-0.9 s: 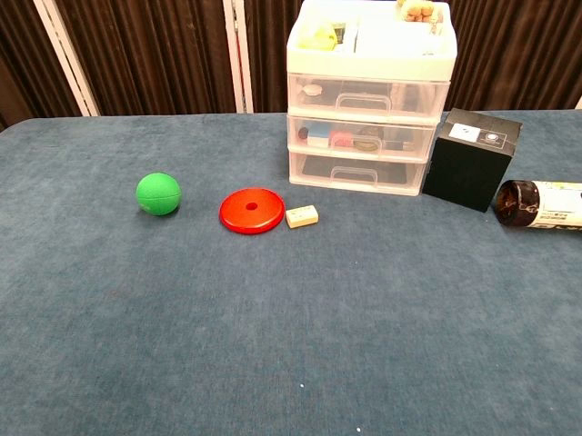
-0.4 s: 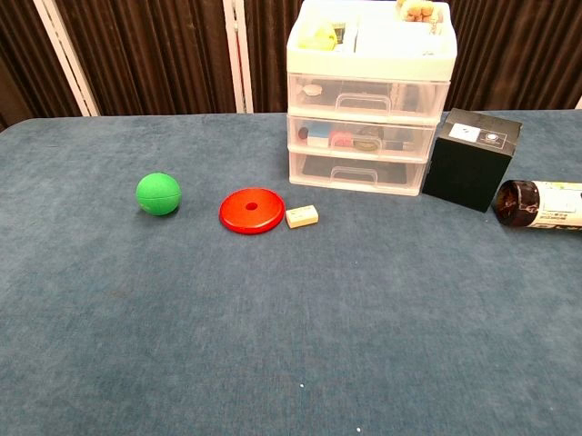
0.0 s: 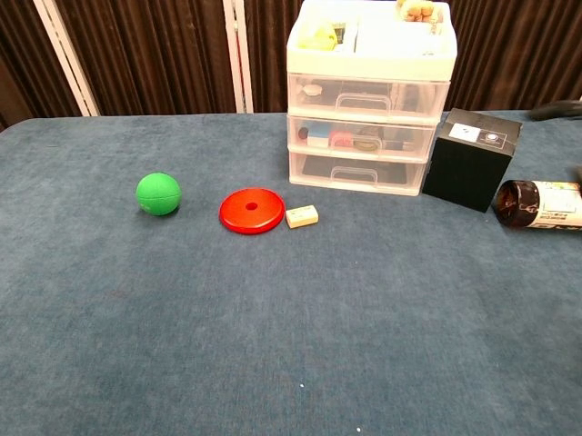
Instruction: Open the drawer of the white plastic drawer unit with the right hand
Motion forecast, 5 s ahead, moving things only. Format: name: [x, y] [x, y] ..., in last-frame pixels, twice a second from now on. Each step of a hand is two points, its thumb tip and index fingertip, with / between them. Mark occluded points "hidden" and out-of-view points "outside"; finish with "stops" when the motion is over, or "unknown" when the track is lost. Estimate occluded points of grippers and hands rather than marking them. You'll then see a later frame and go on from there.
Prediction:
white plastic drawer unit: [367, 97] [367, 97] [367, 97] [367, 97] [367, 97] [363, 98] [355, 102] stops
clear drawer with blue block: [361, 133] [361, 133] [361, 133] [361, 133] [361, 133] [357, 134] [347, 139] [341, 145] stops
right black robot hand: [528, 115]/[577, 173] [376, 151]/[389, 188] [356, 155]/[353, 179] [349, 156]/[337, 173] [343, 148]/[336, 158] [339, 147]/[330, 152] [330, 154]/[317, 154] [322, 171]/[309, 172] [303, 164]/[310, 178] [346, 134]/[362, 158] [369, 146]/[385, 160]

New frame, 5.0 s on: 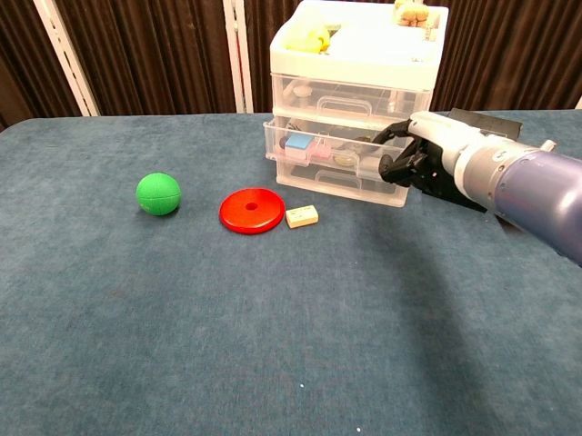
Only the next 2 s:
clear drawer with blue block: [340, 146] [334, 155] [329, 171] [327, 177] [326, 181]
right black robot hand: [369, 146]/[385, 160] [360, 166]/[378, 158] [367, 188]/[388, 179] [367, 173]/[371, 209] [366, 164]/[360, 227]

